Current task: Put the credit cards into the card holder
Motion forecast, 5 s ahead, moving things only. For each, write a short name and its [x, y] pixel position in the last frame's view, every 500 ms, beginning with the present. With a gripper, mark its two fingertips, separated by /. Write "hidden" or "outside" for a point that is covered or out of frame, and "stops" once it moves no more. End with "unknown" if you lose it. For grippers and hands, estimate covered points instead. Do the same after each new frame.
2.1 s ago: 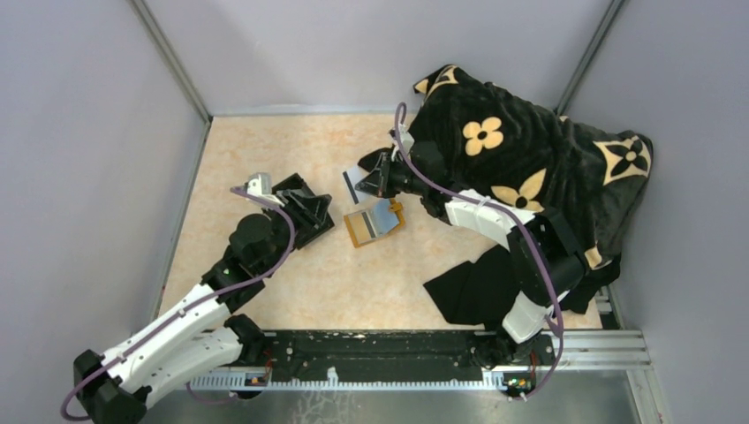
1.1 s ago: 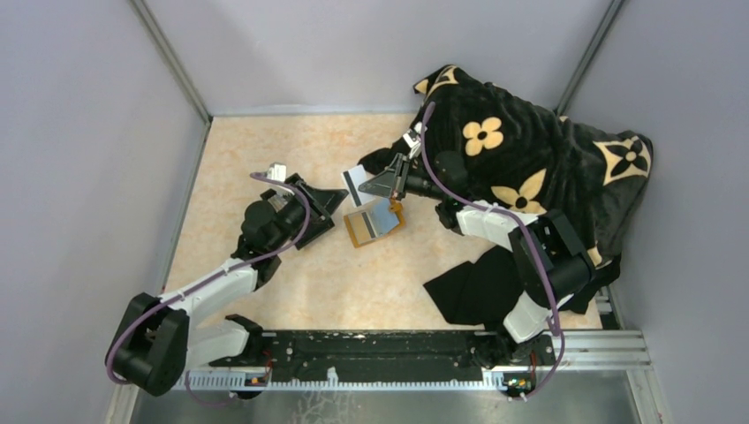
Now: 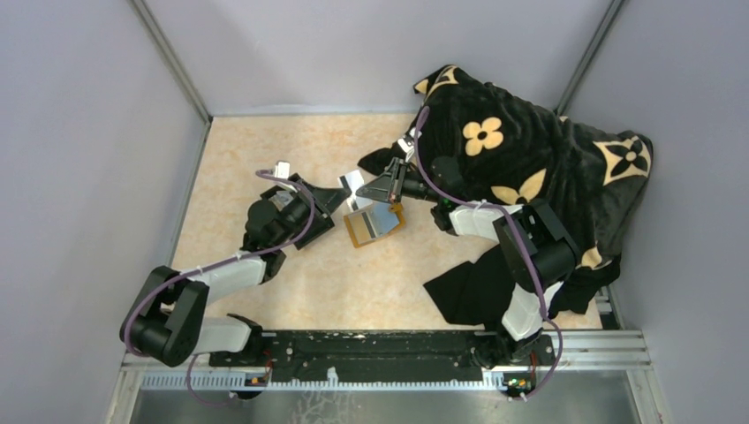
grey card with black stripe: [355, 190] [352, 196] [357, 212] [363, 222] [367, 222] [371, 221] stops
robot's left gripper: [348, 188]/[348, 188] [346, 194]/[346, 194] [345, 212]/[345, 212] [357, 220]/[357, 220] [360, 220]/[360, 220] [365, 220]/[365, 220] stops
robot's right gripper: [356, 191]/[356, 191] [356, 196]/[358, 198] [371, 193]/[376, 193] [387, 204]/[389, 204] [390, 213]/[391, 213] [399, 216]/[400, 216] stops

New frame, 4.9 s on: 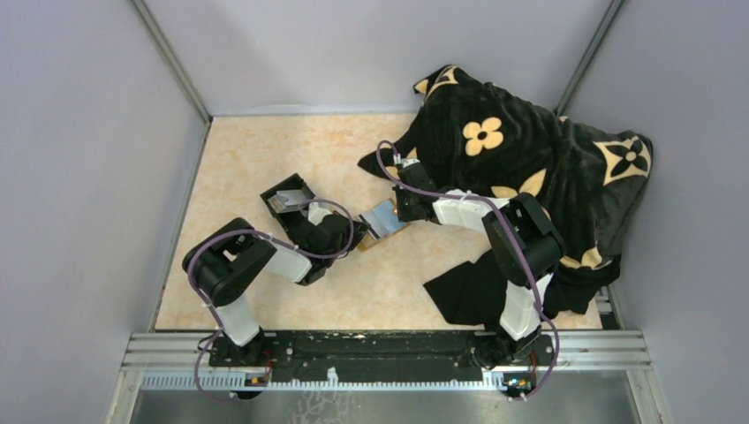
grey card with black stripe: [373, 223] [372, 224] [375, 224] [377, 225] [379, 225] [378, 225] [380, 223] [387, 223] [392, 225] stops
tan card holder: [380, 224] [380, 225] [381, 226] [382, 227] [383, 227] [383, 227] [383, 227] [386, 230] [391, 232] stops
robot's left gripper: [368, 224]/[368, 224] [366, 223]/[366, 223] [369, 224]/[369, 224] [374, 226]/[374, 226] [372, 227]/[372, 227] [371, 226]/[371, 226] [373, 223]/[373, 223] [382, 226]/[382, 226] [386, 226]/[387, 225] stops
robot's right gripper: [400, 215]/[400, 215] [400, 215]/[400, 215] [400, 215]/[401, 215] [401, 215]/[401, 215] [401, 215]/[401, 215] [401, 215]/[401, 215] [401, 215]/[401, 215] [401, 215]/[401, 215] [400, 214]/[405, 213] [405, 215]/[412, 214] [410, 211]/[416, 210]

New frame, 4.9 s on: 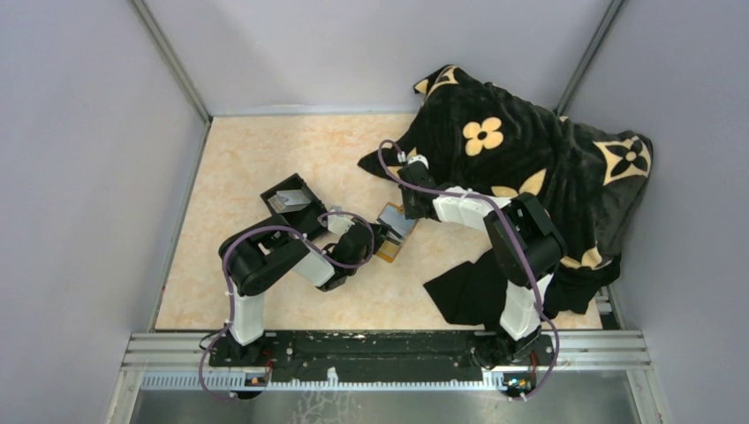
tan card holder: [393, 232] [393, 232] [392, 229] [392, 226] [391, 224] [390, 223] [388, 222] [384, 221] [377, 222] [373, 222] [370, 223]
robot's left gripper: [387, 227]/[389, 225] [388, 227]/[389, 224] [391, 224]/[395, 218] [393, 223]/[400, 214] [391, 223]/[403, 211] [389, 225]/[404, 213] [389, 225]/[408, 214] [385, 225]/[405, 212] [375, 225]/[399, 212] stops
robot's right gripper: [410, 212]/[416, 211] [410, 210]/[414, 209] [409, 211]/[411, 210] [414, 218]/[416, 218] [413, 224]/[416, 224] [413, 226]/[415, 225] [412, 227]/[414, 227] [410, 226]/[412, 226] [405, 226]/[406, 226] [401, 226]/[407, 226] [393, 221]/[407, 220]

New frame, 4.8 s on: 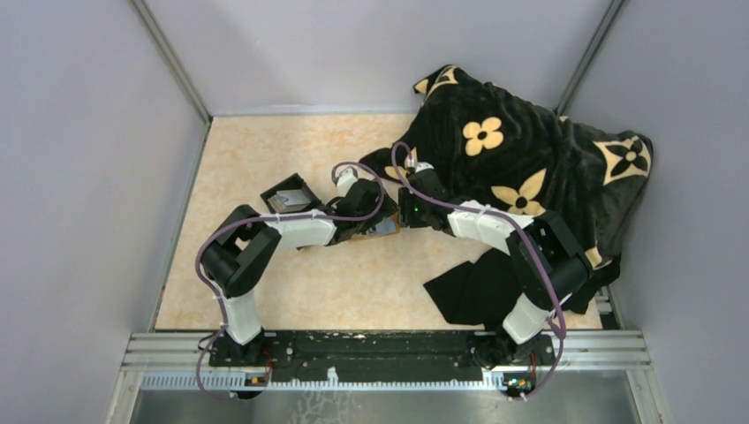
grey card with black stripe: [382, 223] [379, 223] [375, 222] [370, 221] [366, 221] [362, 222] [356, 223] [351, 225] [347, 226] stops
tan card holder: [371, 223] [368, 223] [365, 223] [360, 223] [356, 223] [352, 225] [346, 227] [341, 229] stops
black card box: [297, 211] [297, 211] [295, 211] [291, 211] [288, 211] [285, 211] [282, 212] stops
robot's left gripper: [371, 225]/[394, 212] [372, 224]/[388, 211] [371, 224]/[381, 215] [365, 222]/[380, 209] [358, 223]/[376, 209] [357, 223]/[377, 209] [346, 225]/[367, 208] [339, 227]/[361, 210] stops
robot's right gripper: [396, 221]/[408, 220] [386, 223]/[403, 221] [379, 229]/[398, 224] [378, 225]/[394, 221] [375, 223]/[383, 222] [377, 223]/[378, 223] [369, 222]/[369, 222] [364, 223]/[365, 223] stops

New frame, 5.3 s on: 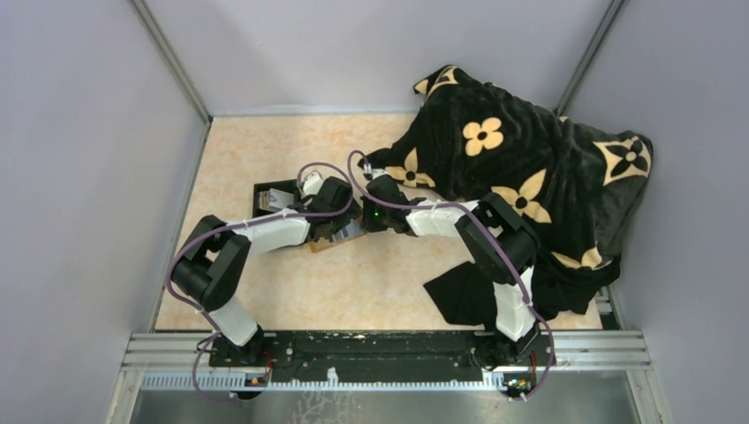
grey card with black stripe: [346, 227] hidden hidden [346, 230] [346, 230] [346, 230] [354, 232] [361, 237] stops
tan card holder: [336, 230] [334, 230] [335, 231] [336, 232] [336, 232] [336, 232] [343, 232] [353, 233] stops
black card box: [276, 214] [273, 214] [274, 214] [276, 214] [277, 214] [279, 213] [286, 213] [297, 208] [303, 205] stops
robot's left gripper: [339, 227]/[361, 211] [332, 244]/[355, 229] [309, 235]/[330, 219] [274, 239]/[291, 215] [240, 234]/[247, 209] [236, 237]/[239, 212] [254, 251]/[256, 227] [271, 244]/[272, 220] [274, 245]/[277, 220] [257, 233]/[262, 206] [255, 225]/[263, 202]
robot's right gripper: [361, 227]/[361, 227] [357, 233]/[357, 233] [354, 233]/[363, 230] [329, 207]/[337, 203] [320, 218]/[325, 216] [319, 218]/[323, 216] [322, 218]/[324, 217] [327, 217]/[329, 216] [316, 199]/[321, 195] [289, 202]/[299, 192] [275, 208]/[288, 194]

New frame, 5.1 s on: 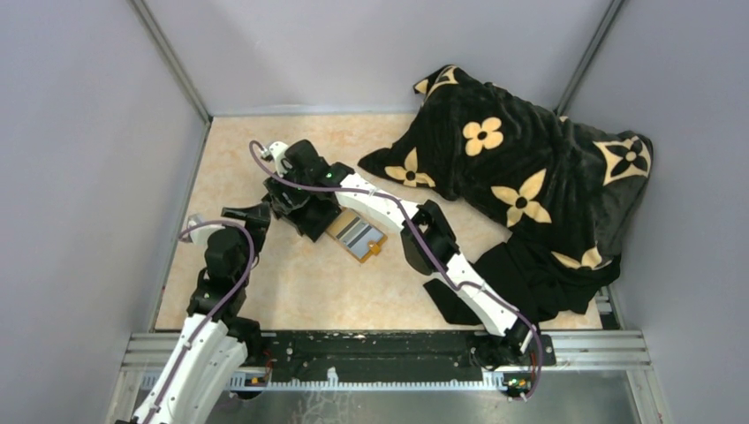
grey card with black stripe: [291, 199] [291, 199] [291, 199] [291, 199] [291, 199] [291, 199] [292, 198] [294, 193] [302, 188] [328, 187] [366, 187]
robot's left gripper: [259, 225]/[266, 203] [264, 219]/[271, 200] [266, 219]/[273, 200] [269, 217]/[276, 199] [270, 217]/[277, 198] [271, 219]/[278, 200] [271, 218]/[278, 200] [271, 218]/[278, 200] [274, 217]/[283, 199] [284, 208]/[299, 191] [313, 195]/[328, 190]
robot's right gripper: [274, 208]/[288, 194] [276, 204]/[289, 190] [281, 201]/[289, 193] [281, 200]/[286, 195] [281, 201]/[286, 196] [281, 201]/[286, 196] [282, 201]/[286, 197] [284, 195]/[285, 194] [301, 185]/[301, 185] [311, 170]/[312, 170] [372, 180]/[372, 180]

